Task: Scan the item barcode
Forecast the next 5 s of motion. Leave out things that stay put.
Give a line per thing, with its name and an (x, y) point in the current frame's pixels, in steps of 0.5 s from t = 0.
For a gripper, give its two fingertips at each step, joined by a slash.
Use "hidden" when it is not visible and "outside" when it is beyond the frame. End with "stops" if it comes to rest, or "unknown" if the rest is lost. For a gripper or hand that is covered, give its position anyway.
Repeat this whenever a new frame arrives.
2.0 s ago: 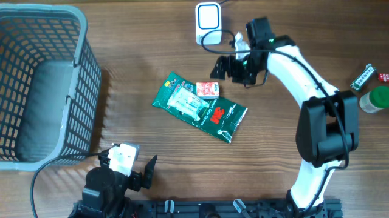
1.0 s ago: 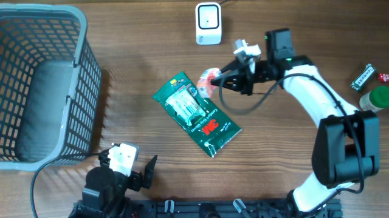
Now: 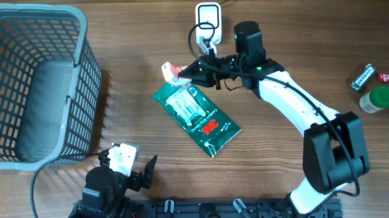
small red and white tissue pack: (175, 73) (194, 24) (211, 7) (263, 17) (321, 56) (345, 71) stops
light teal wipes packet: (185, 105) (185, 105) (185, 105) (185, 105) (185, 105) (185, 105) (185, 105) (187, 107) (253, 67) (219, 86) (224, 98)
green 3M gloves package: (197, 114) (197, 114) (197, 114) (197, 114) (197, 114) (197, 114) (197, 114) (200, 114) (222, 114) (220, 115) (219, 130)
robot's right gripper: (180, 76)/(181, 78) (203, 31)/(203, 33) (205, 14)/(204, 15) (311, 26)/(311, 28) (353, 47)/(361, 72) (222, 62)/(244, 72) (187, 104)/(212, 118) (193, 114)/(194, 114) (258, 70)/(259, 70) (225, 89)/(226, 88) (230, 120)/(231, 120)

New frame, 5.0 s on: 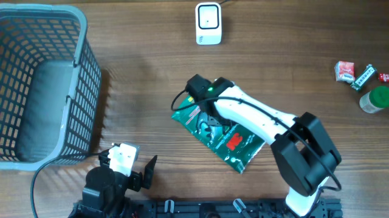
light teal wipes packet: (224, 98) (228, 113) (228, 113) hidden (223, 114) (207, 104) (209, 76) (217, 34) (251, 31) (302, 58) (306, 57)
green 3M gloves package: (219, 130) (203, 139) stops
robot's right gripper: (230, 120)/(231, 120) (220, 109)/(245, 122) (208, 107)/(231, 93) (219, 123)/(233, 112) (210, 113)/(210, 113) (209, 101)/(209, 101) (201, 89)/(201, 89) (215, 30)/(216, 29) (221, 19)/(221, 18) (319, 43)/(319, 43) (296, 48)/(316, 65)

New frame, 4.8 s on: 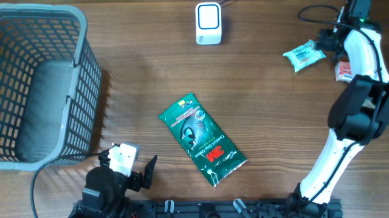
small red and white tissue pack: (345, 71) (345, 71) (351, 78) stops
light teal wipes packet: (304, 56) (310, 58) (345, 63) (353, 64) stops
green 3M gloves package: (203, 139) (203, 139) (203, 139) (203, 139) (203, 142) (200, 130) (182, 84) (172, 78) (175, 82) (180, 79) (181, 60)
robot's right gripper: (316, 45)/(344, 49) (306, 54)/(312, 62) (353, 39)/(370, 58) (220, 81)/(241, 77) (198, 129)/(217, 116) (197, 114)/(198, 114) (177, 72)/(177, 72) (167, 72)/(167, 71) (175, 76)/(175, 75) (176, 71)/(176, 71) (183, 53)/(184, 53)

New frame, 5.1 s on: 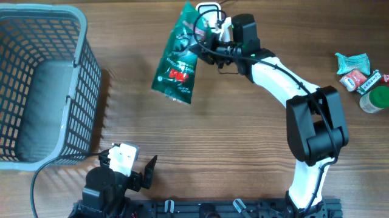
green 3M gloves package: (181, 54) (194, 36) (203, 50) (284, 44) (334, 39) (335, 38) hidden (335, 38) stops
robot's right gripper: (191, 49)/(191, 49) (206, 32)/(206, 32) (219, 46)/(219, 47) (310, 35)/(310, 36) (365, 3)/(365, 30) outside (274, 40)/(317, 41) (273, 36)/(320, 29) (290, 77)/(333, 70) (294, 106)/(332, 102) (280, 111)/(312, 110)

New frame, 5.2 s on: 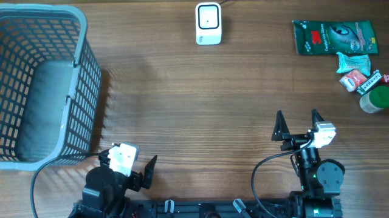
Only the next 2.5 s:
robot's left gripper: (124, 146)/(155, 157) (118, 123)/(152, 134) (113, 112)/(146, 119) stops

